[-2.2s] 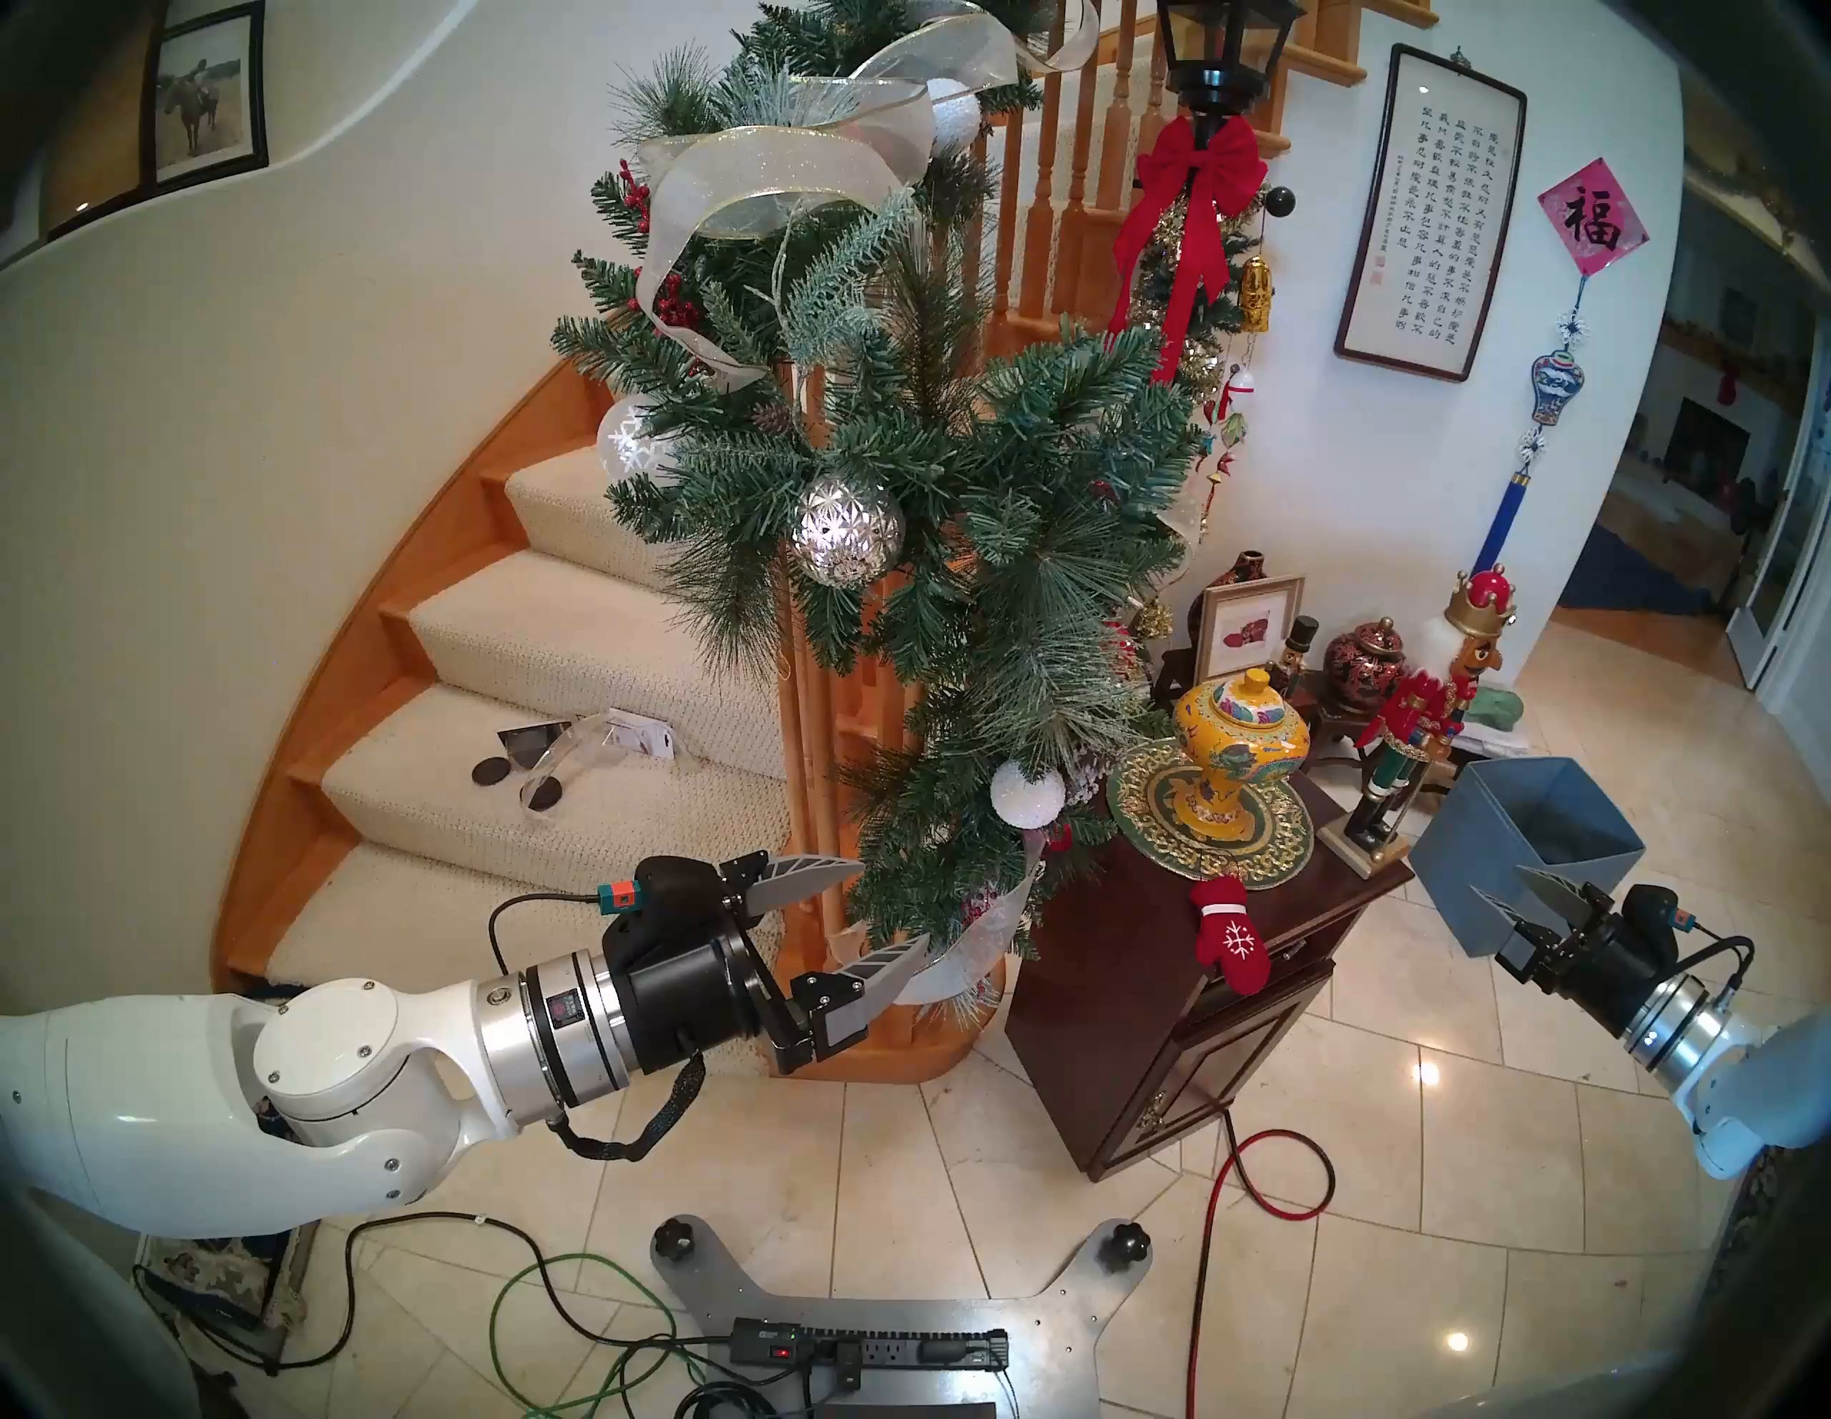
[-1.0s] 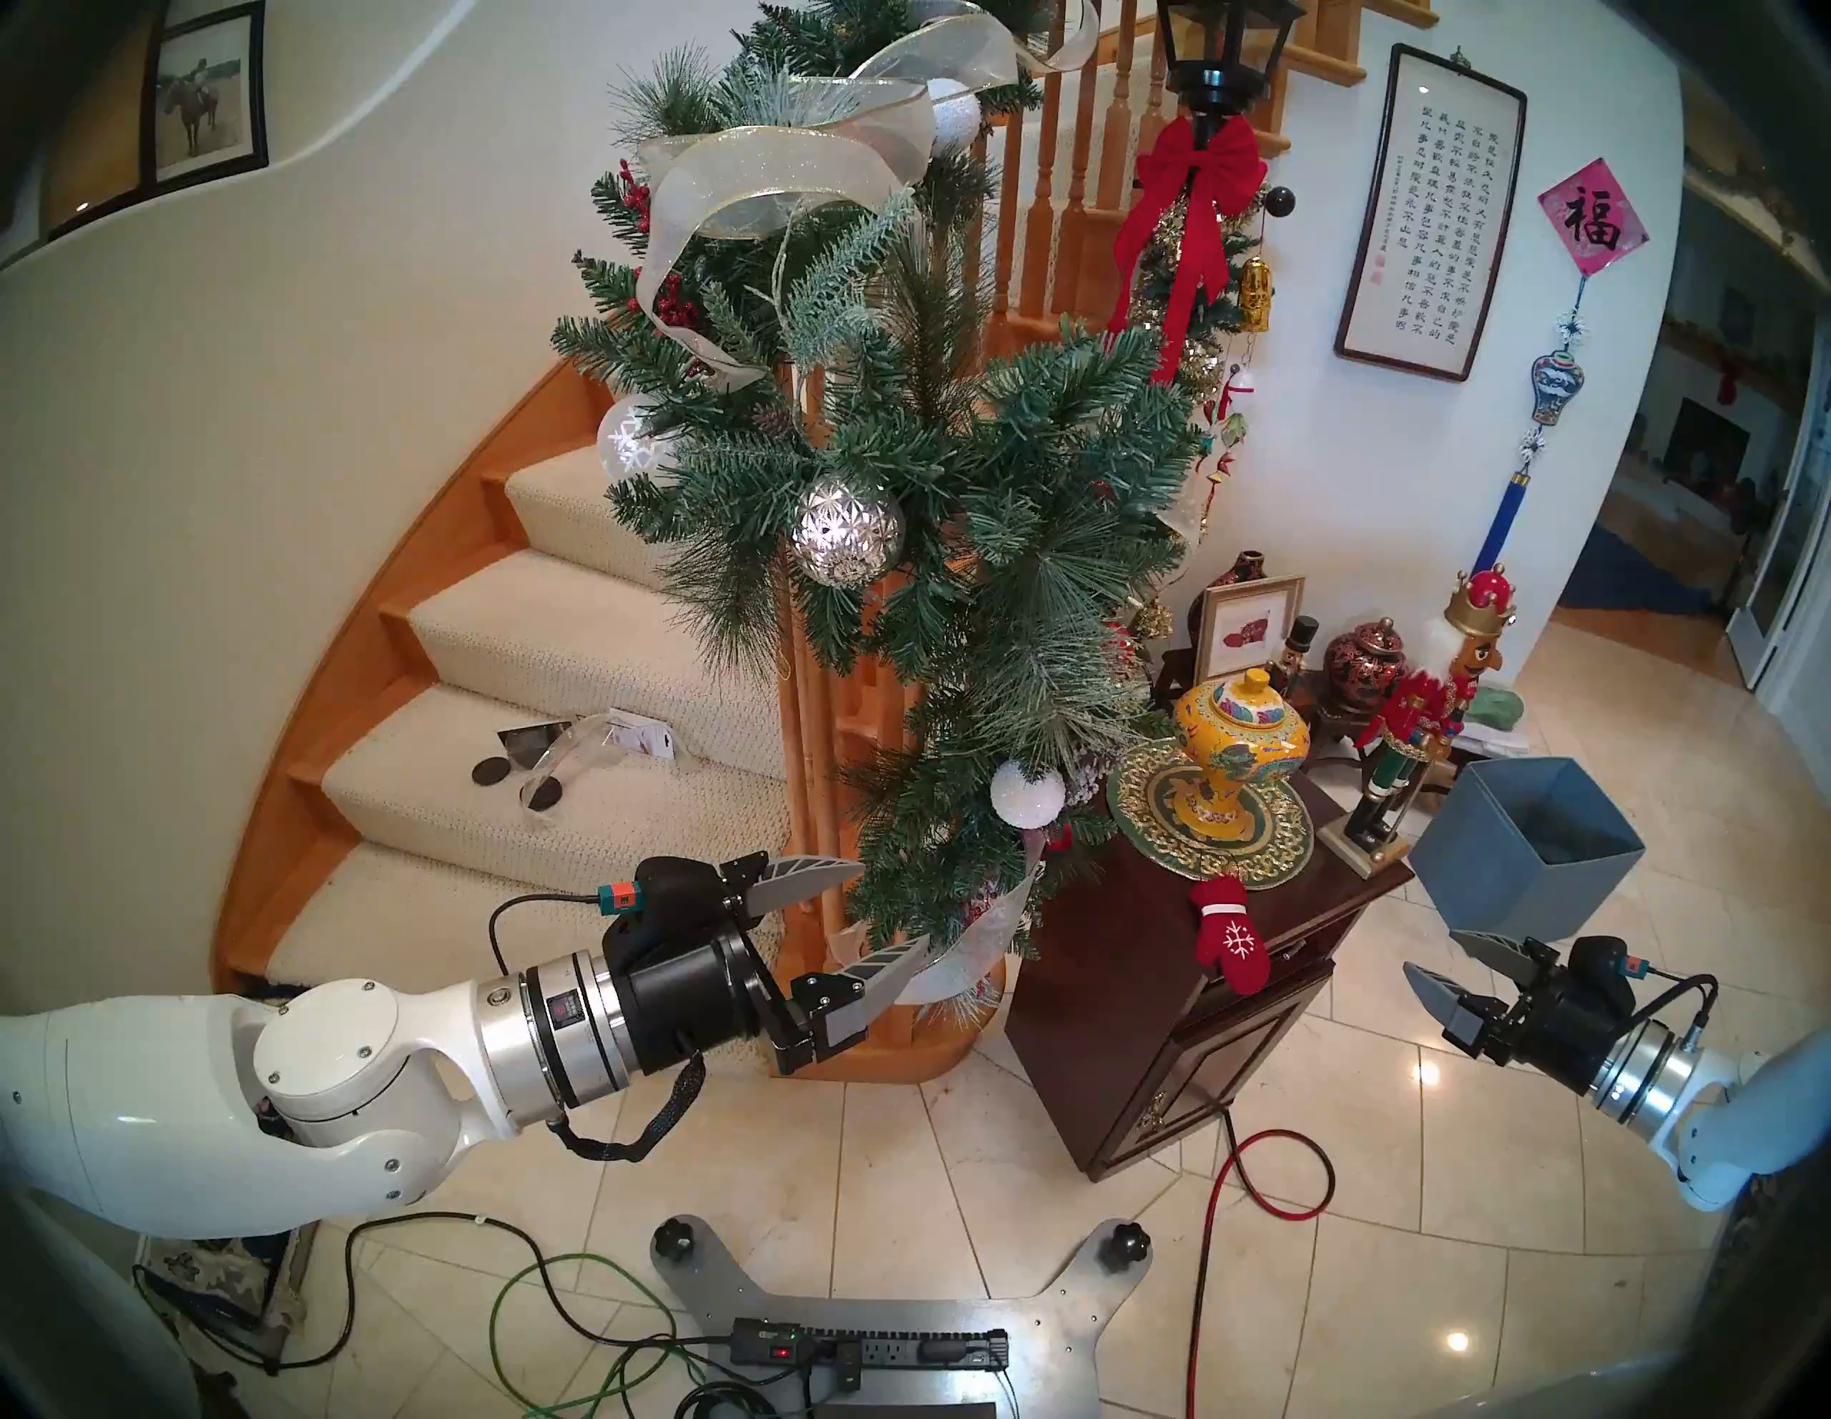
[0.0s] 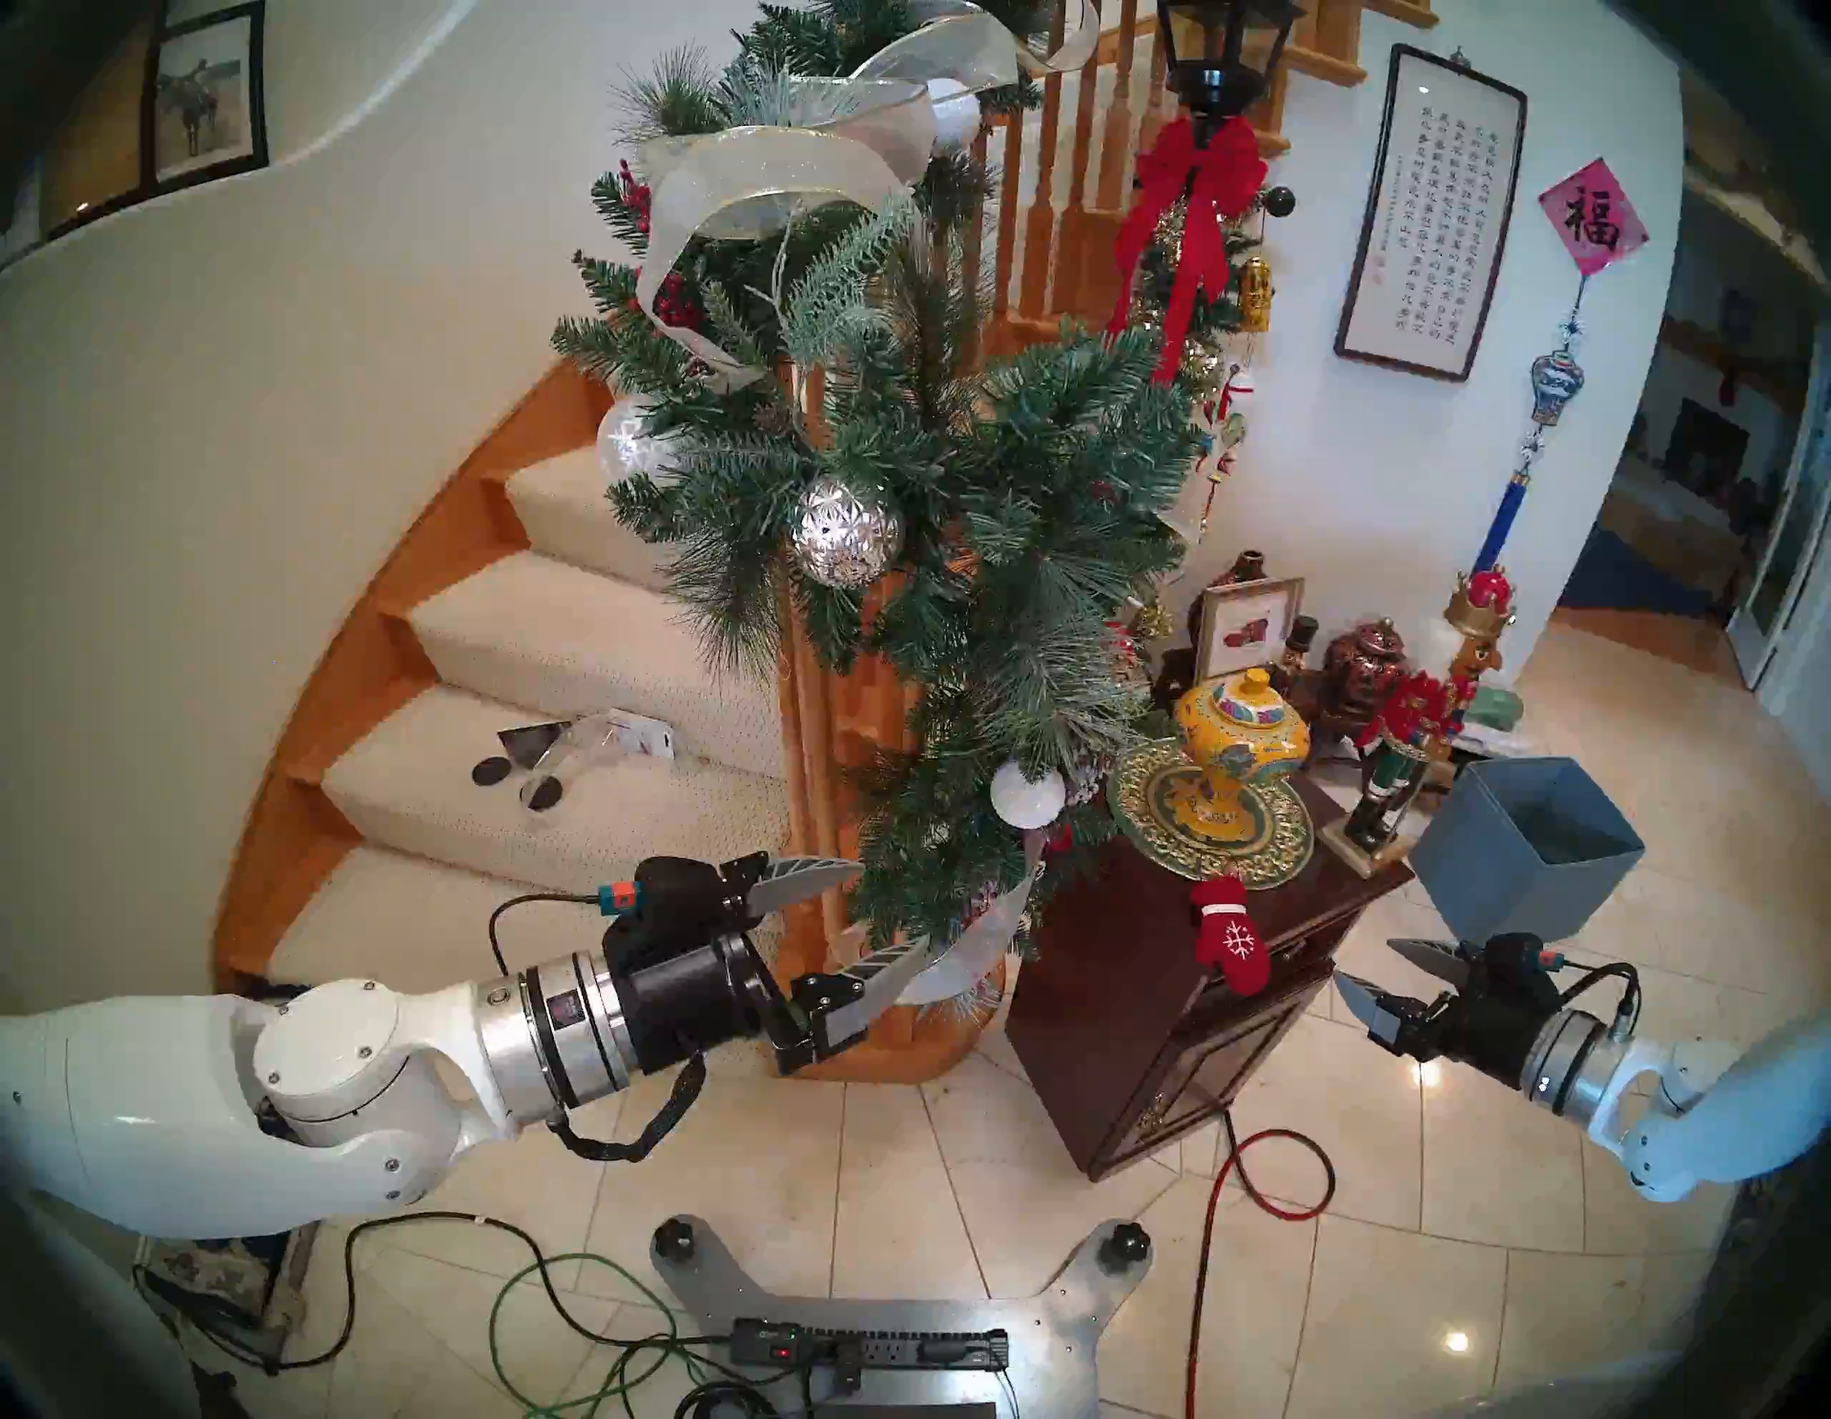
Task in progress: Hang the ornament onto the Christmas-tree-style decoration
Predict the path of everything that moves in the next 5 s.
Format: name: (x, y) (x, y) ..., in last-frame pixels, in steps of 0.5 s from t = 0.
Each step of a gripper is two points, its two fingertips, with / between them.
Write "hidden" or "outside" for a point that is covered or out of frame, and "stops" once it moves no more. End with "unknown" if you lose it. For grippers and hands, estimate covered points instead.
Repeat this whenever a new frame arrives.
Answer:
robot's right gripper: (1422, 950)/(1372, 978) (1405, 968)/(1354, 998) (1378, 970)/(1326, 1000) (1354, 973)/(1301, 1003) (1336, 981)/(1282, 1011) (1320, 975)/(1266, 1007) (1299, 963)/(1244, 993) (1306, 958)/(1252, 987) (1316, 965)/(1263, 994) (1309, 962)/(1255, 990) (1306, 956)/(1252, 984)

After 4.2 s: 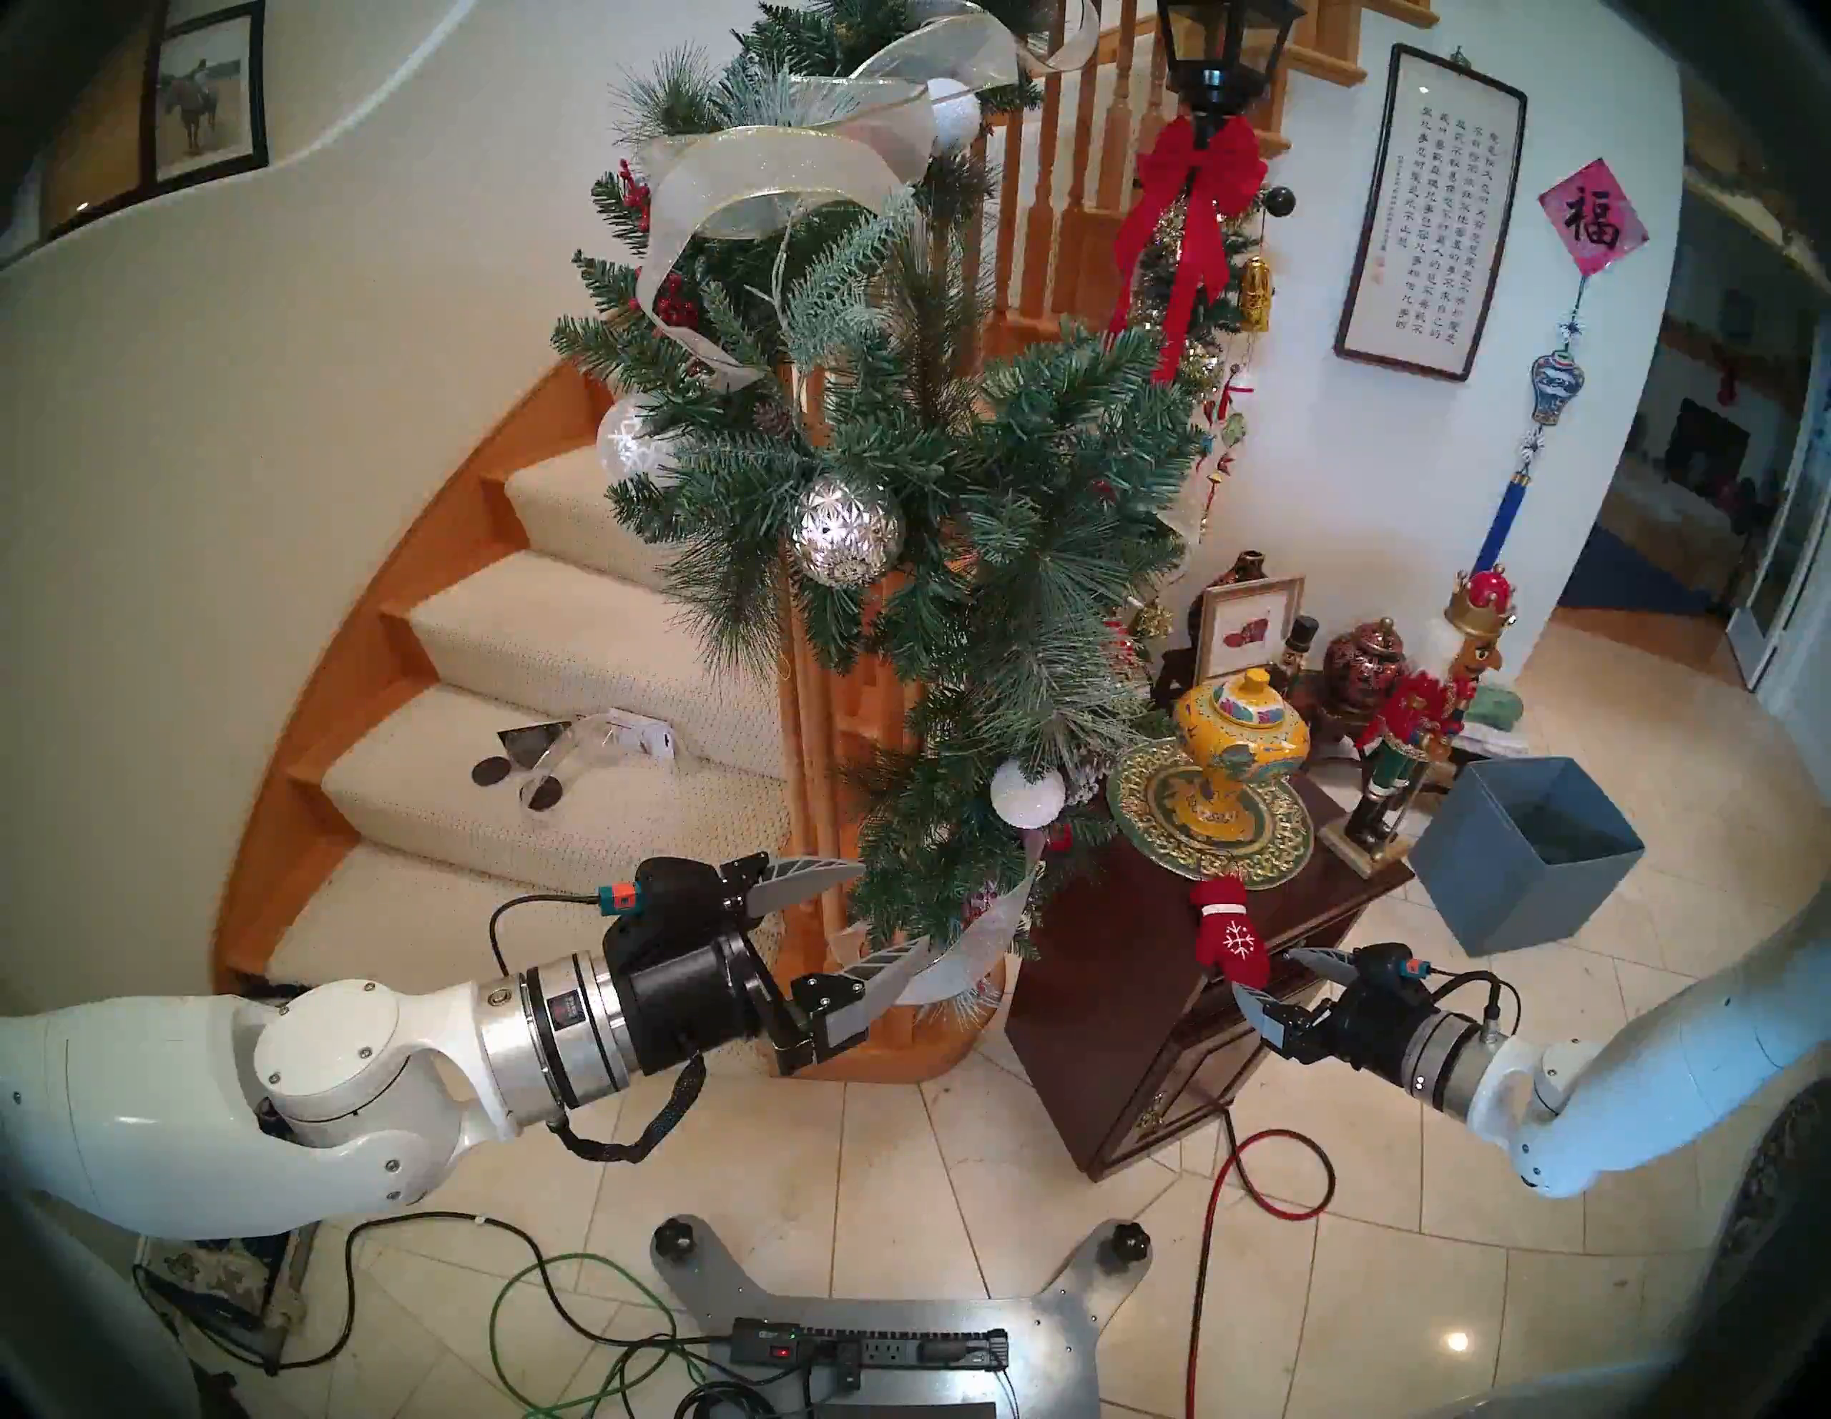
red mitten ornament: (1230, 936) (1230, 936) (1230, 936) (1230, 936) (1230, 936) (1231, 935) (1235, 931) (1236, 927) (1234, 930) (1242, 937) (1271, 931)
robot's right gripper: (1316, 963)/(1263, 992) (1306, 960)/(1253, 988) (1307, 959)/(1252, 988) (1306, 962)/(1251, 990) (1310, 954)/(1253, 980) (1303, 966)/(1247, 991) (1300, 960)/(1247, 984) (1290, 961)/(1256, 977) (1280, 968)/(1268, 973) (1281, 992)/(1279, 992) (1318, 985)/(1317, 985)

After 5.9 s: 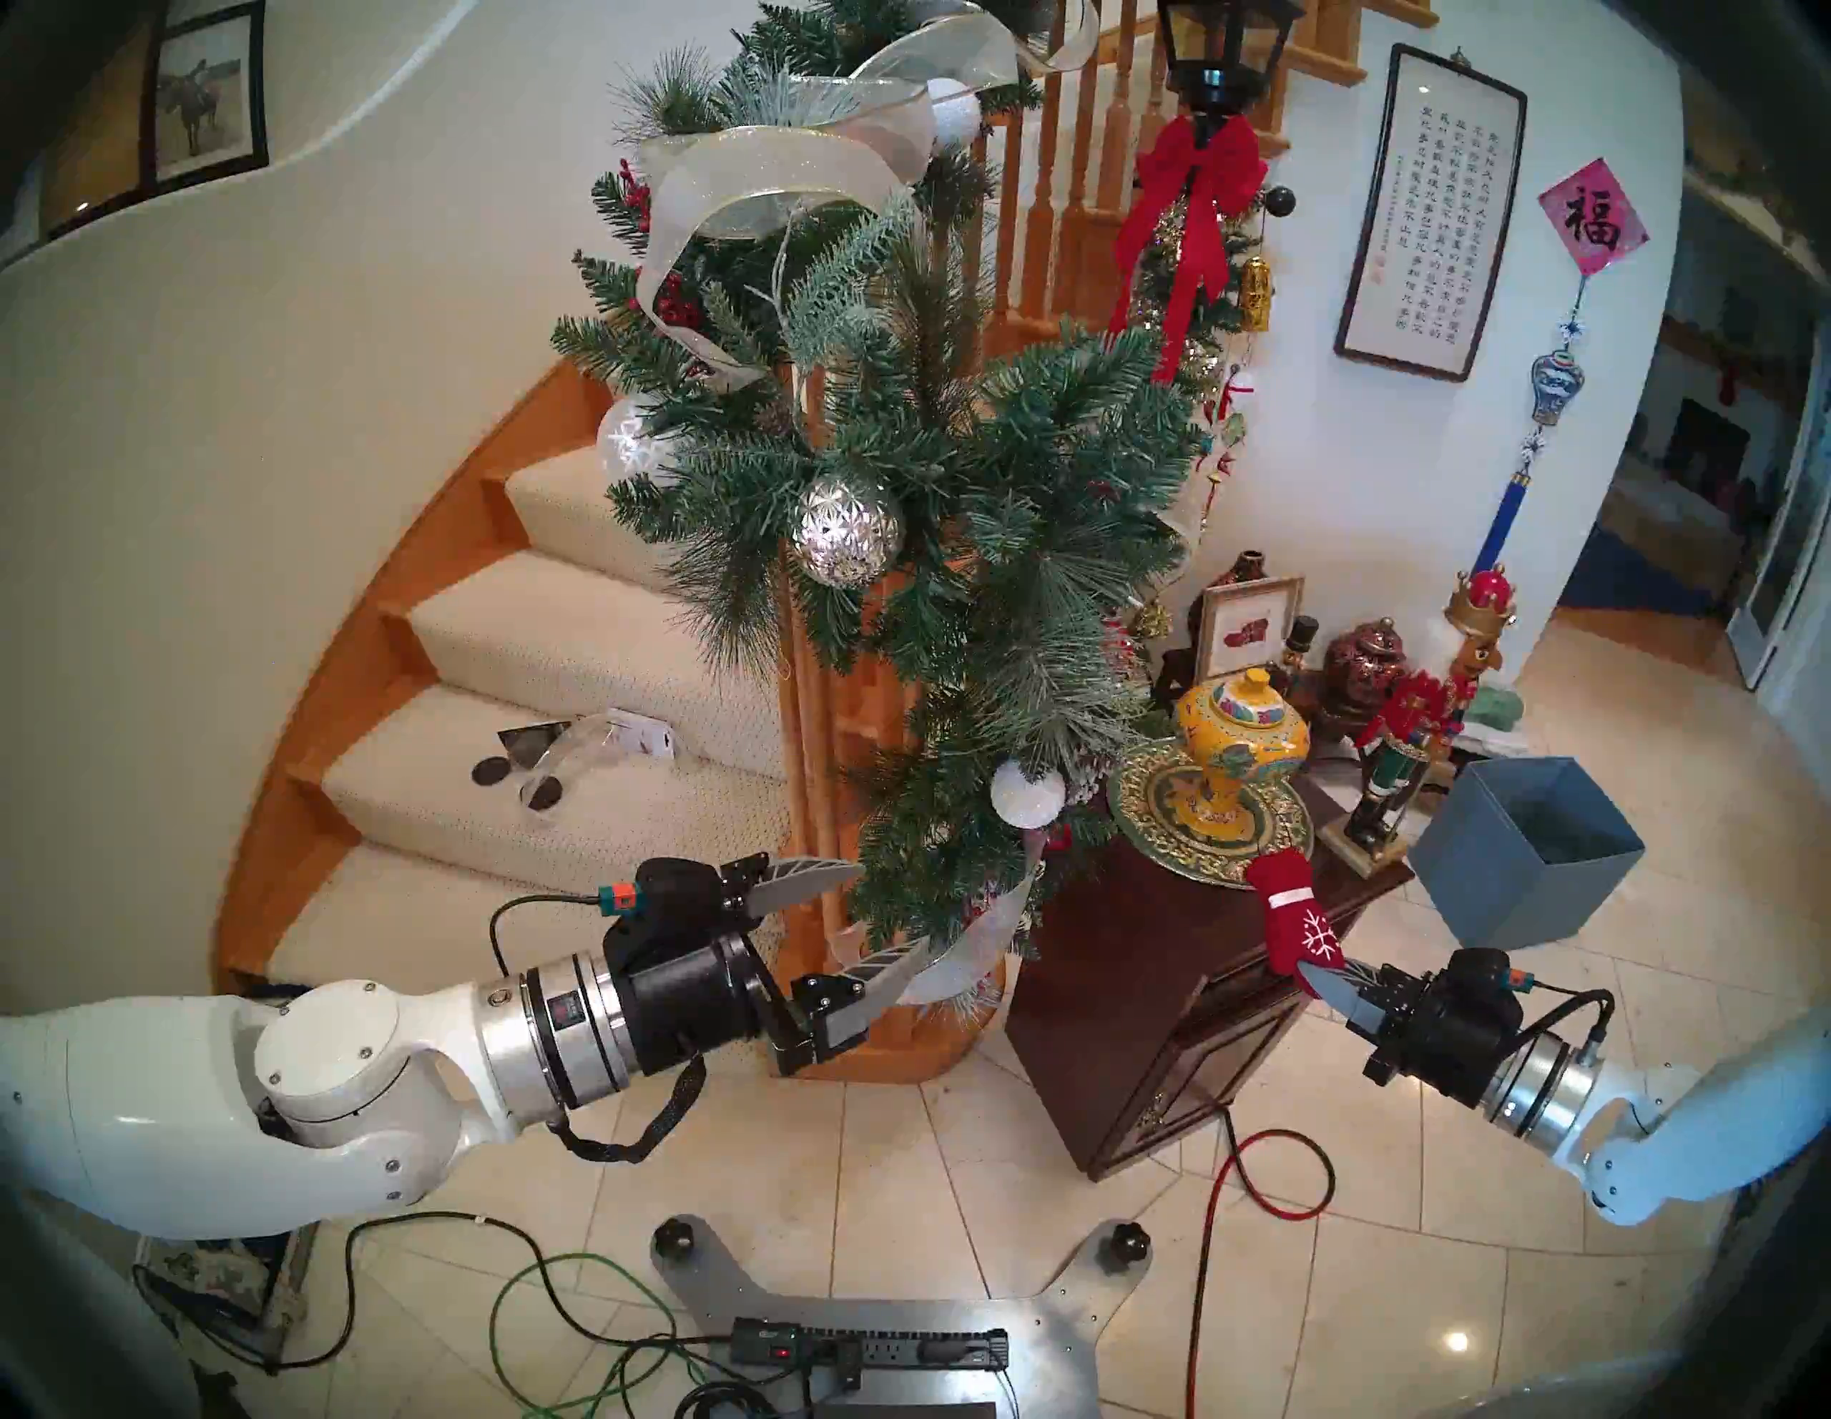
red mitten ornament: (1296, 916) (1292, 893) (1288, 871) (1287, 853) (1289, 836) (1280, 828) (1270, 839) (1280, 843) (1302, 838) (1329, 835) (1338, 842)
robot's right gripper: (1343, 968)/(1342, 969) (1332, 941)/(1331, 942) (1331, 914)/(1330, 915) (1340, 908)/(1340, 909) (1347, 892)/(1347, 893) (1330, 885)/(1329, 887) (1326, 898)/(1326, 899) (1338, 909)/(1337, 910) (1365, 894)/(1364, 895) (1397, 896)/(1396, 897) (1409, 907)/(1409, 908)

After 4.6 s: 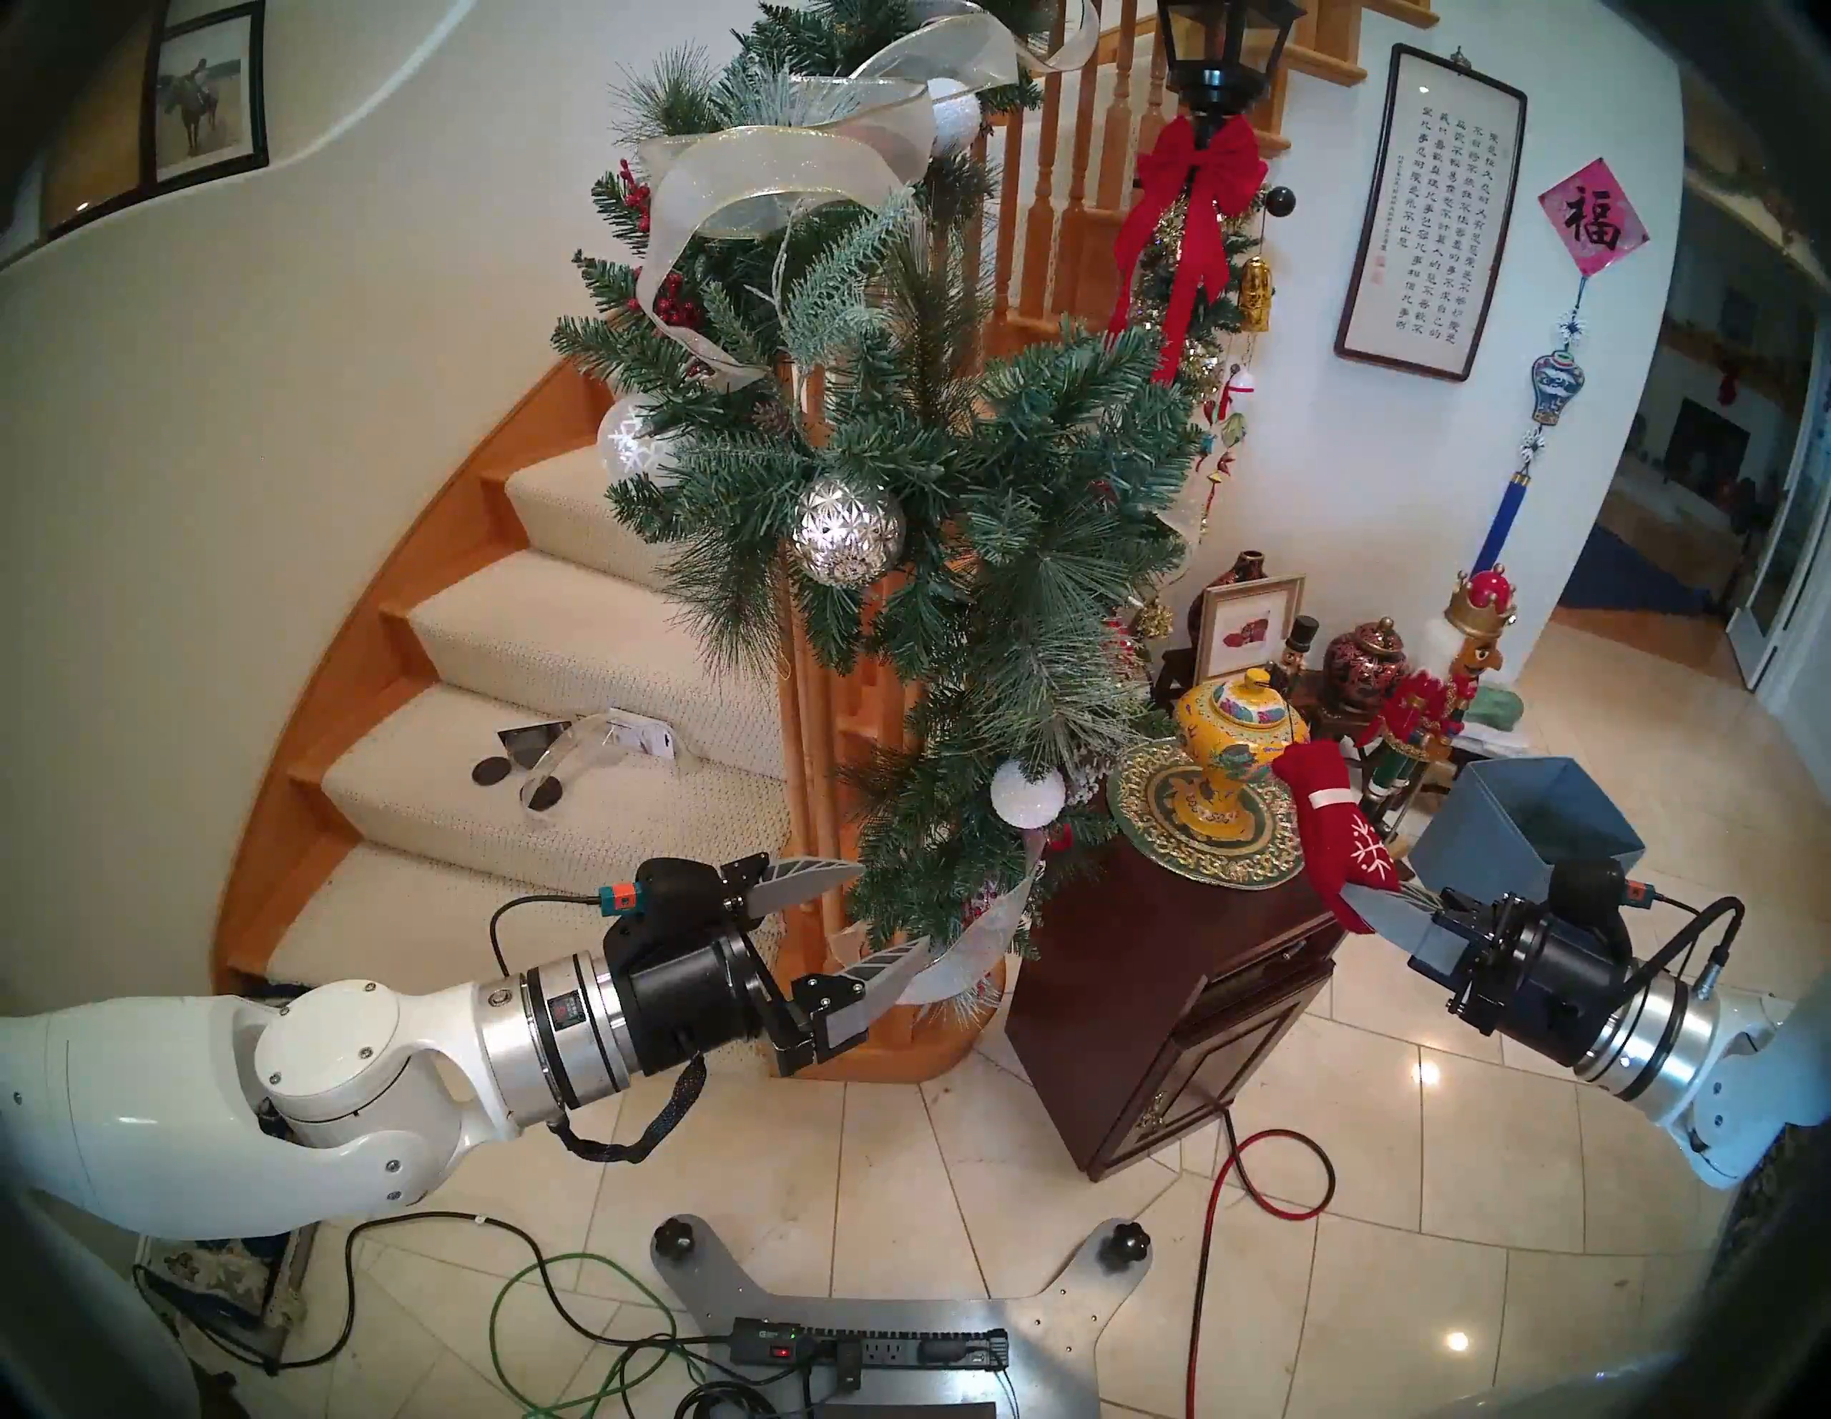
robot's left gripper: (810, 886)/(870, 962) (810, 886)/(870, 962) (810, 887)/(870, 962) (825, 884)/(883, 961) (876, 818)/(936, 881) (949, 806)/(1010, 850) (1016, 808)/(1084, 845) (1081, 791)/(1161, 831) (1136, 803)/(1226, 846) (1170, 804)/(1269, 840) (1171, 790)/(1272, 815)

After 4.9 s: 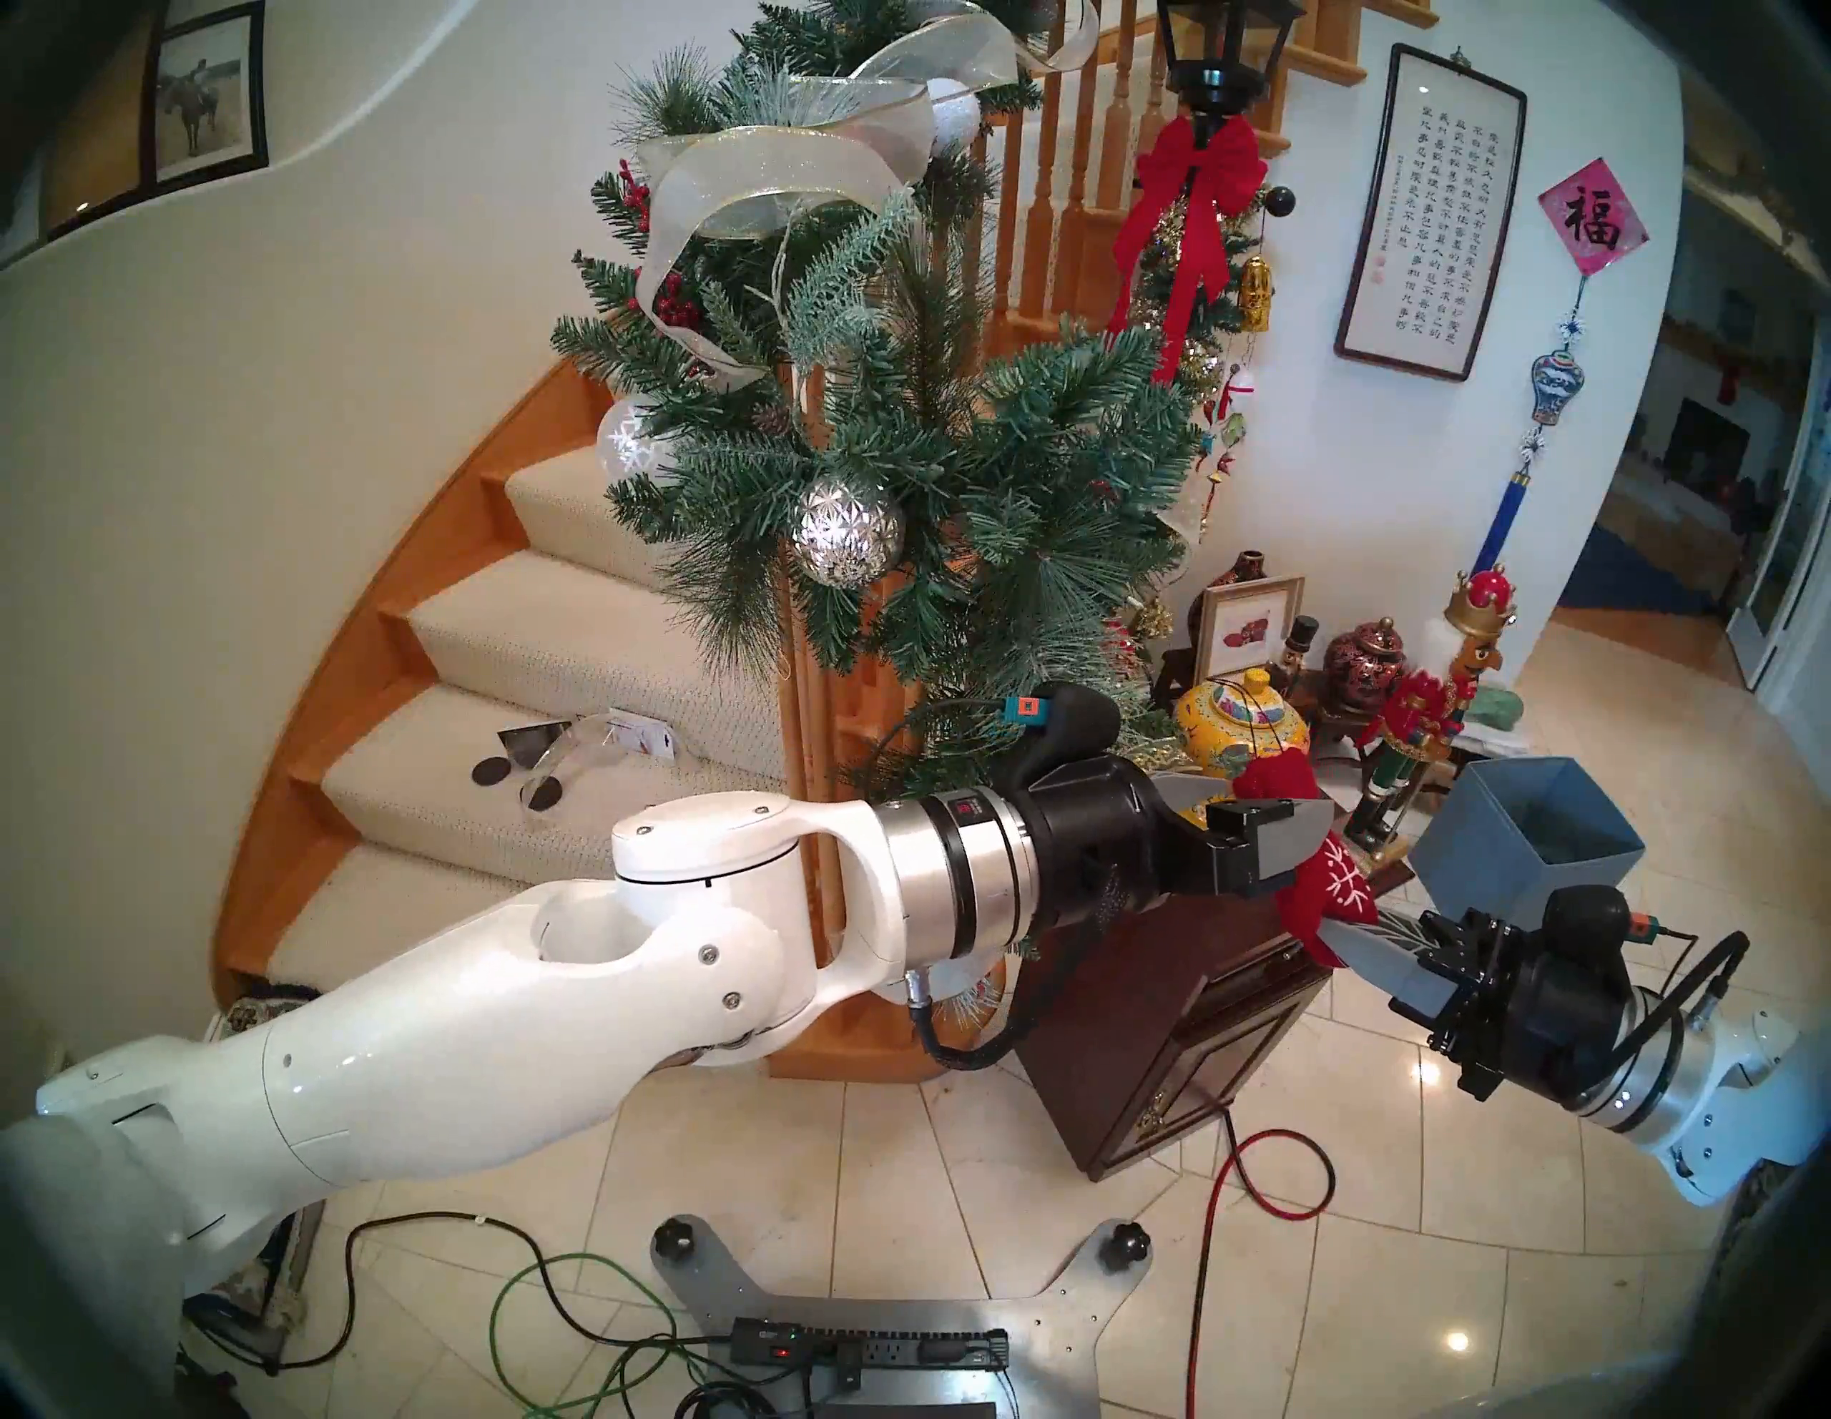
red mitten ornament: (1305, 855) (1302, 855) (1300, 855) (1296, 854) (1288, 853) (1276, 854) (1263, 855) (1236, 848) (1182, 827) (1120, 808) (1105, 815)
robot's left gripper: (1173, 791)/(1274, 817) (1171, 792)/(1274, 814) (1179, 796)/(1283, 818) (1178, 798)/(1270, 815) (1189, 803)/(1249, 814) (1192, 807)/(1243, 815) (1212, 812)/(1217, 813) (1201, 810)/(1205, 811) (1131, 781)/(1134, 781) (1073, 771)/(1076, 772) (1057, 781)/(1061, 782)
robot's right gripper: (1381, 923)/(1381, 925) (1376, 926)/(1376, 928) (1373, 926)/(1373, 928) (1375, 918)/(1374, 920) (1372, 916)/(1372, 918) (1367, 917)/(1367, 919) (1367, 910)/(1366, 912) (1374, 873)/(1369, 943) (1429, 871)/(1412, 926) (1483, 875)/(1458, 920) (1490, 893)/(1466, 947)

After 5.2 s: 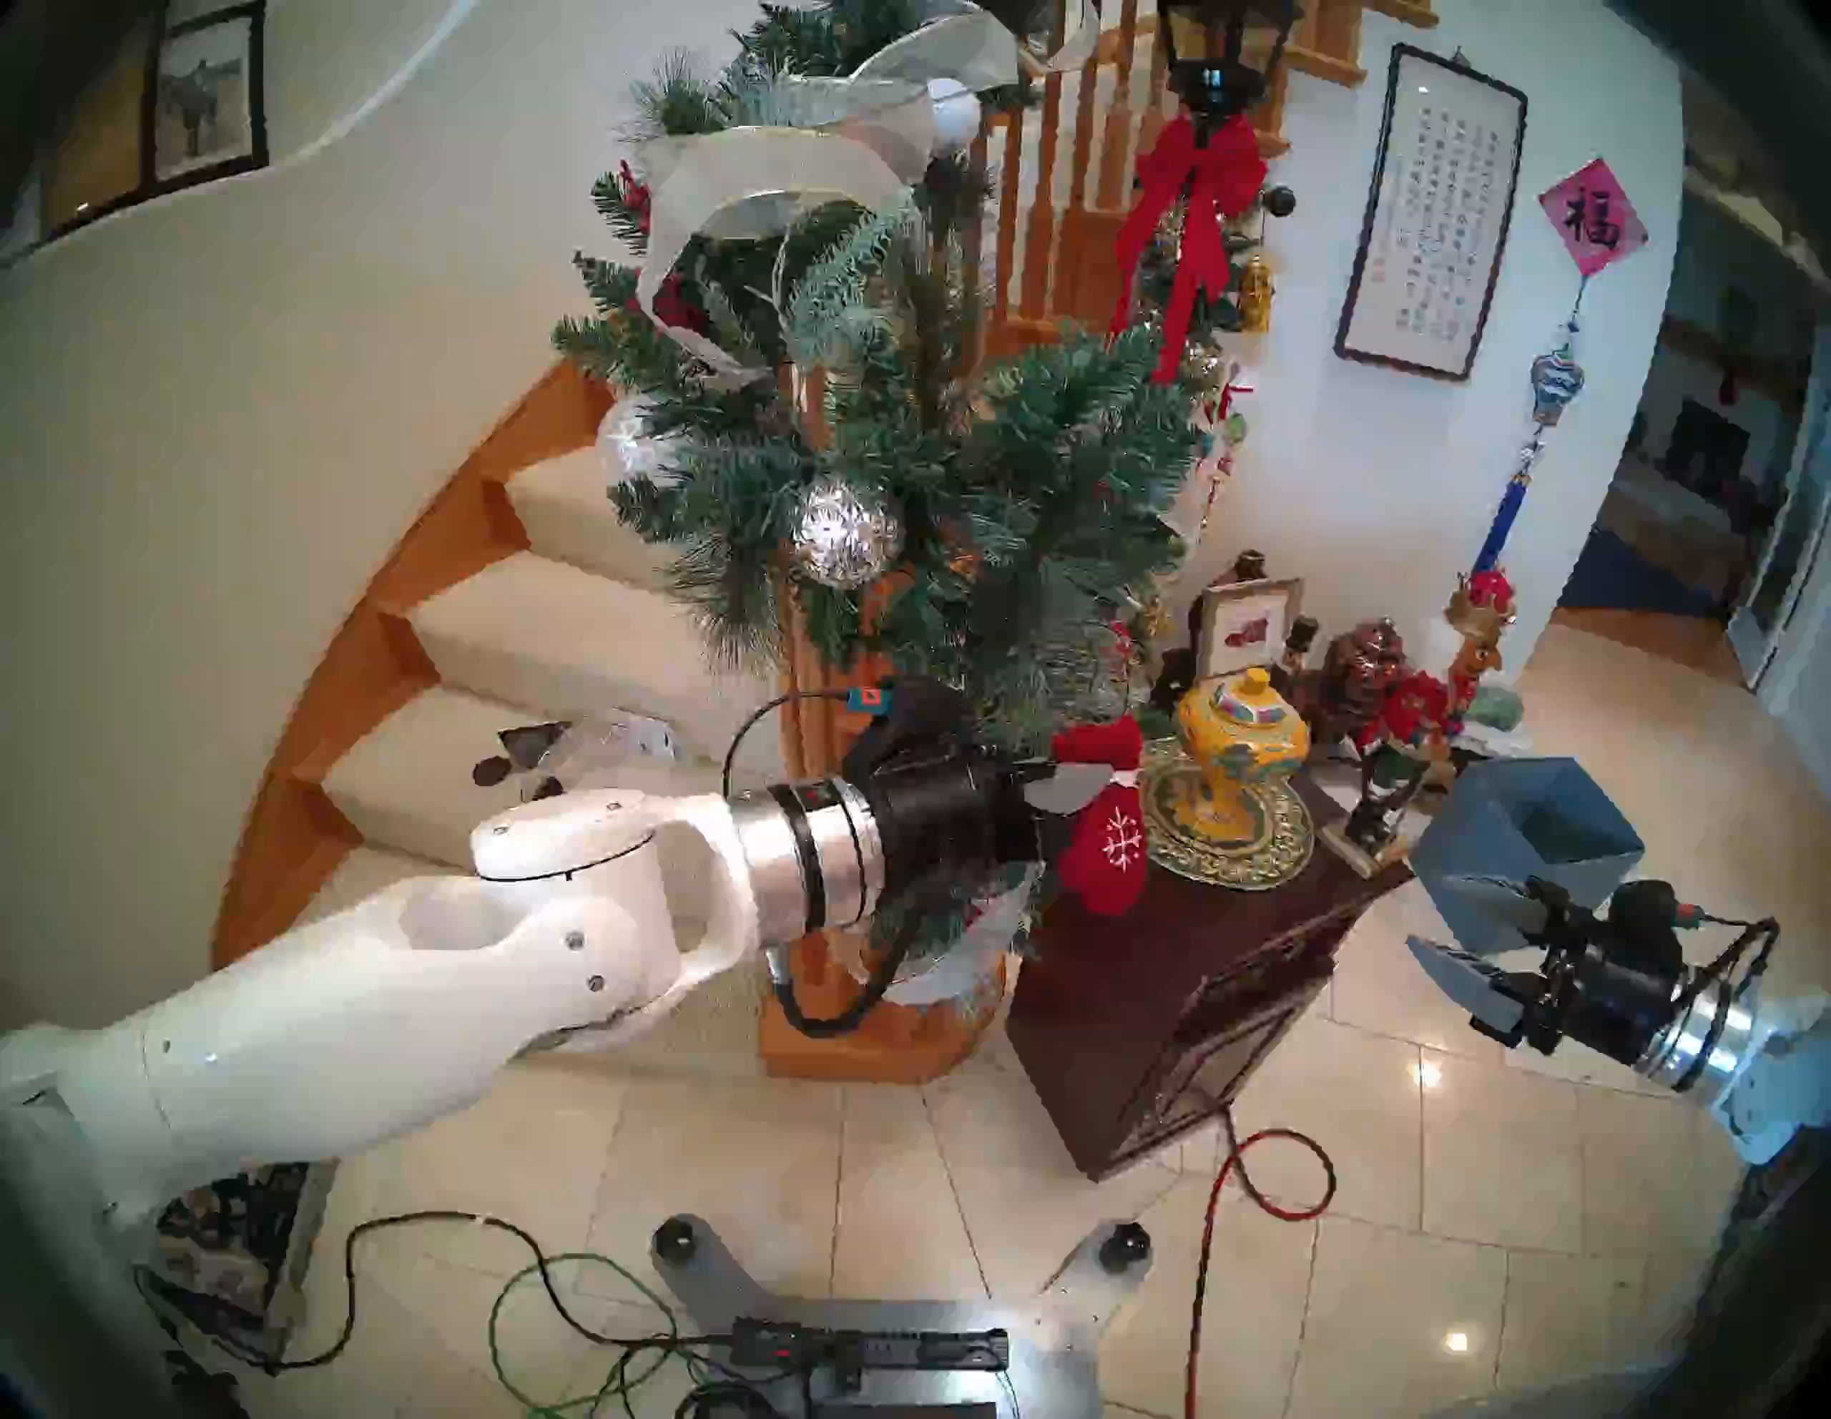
red mitten ornament: (1102, 815) (1110, 818) (1134, 800) (1158, 782) (1165, 756) (1160, 725) (1157, 710) (1155, 705) (1153, 701) (1161, 702) (1168, 703)
robot's left gripper: (1055, 778)/(1058, 779) (1065, 784)/(1068, 785) (1087, 803)/(1090, 805) (1108, 765)/(1112, 767) (1128, 704)/(1132, 705) (1130, 682)/(1134, 683) (1104, 654)/(1109, 656) stops

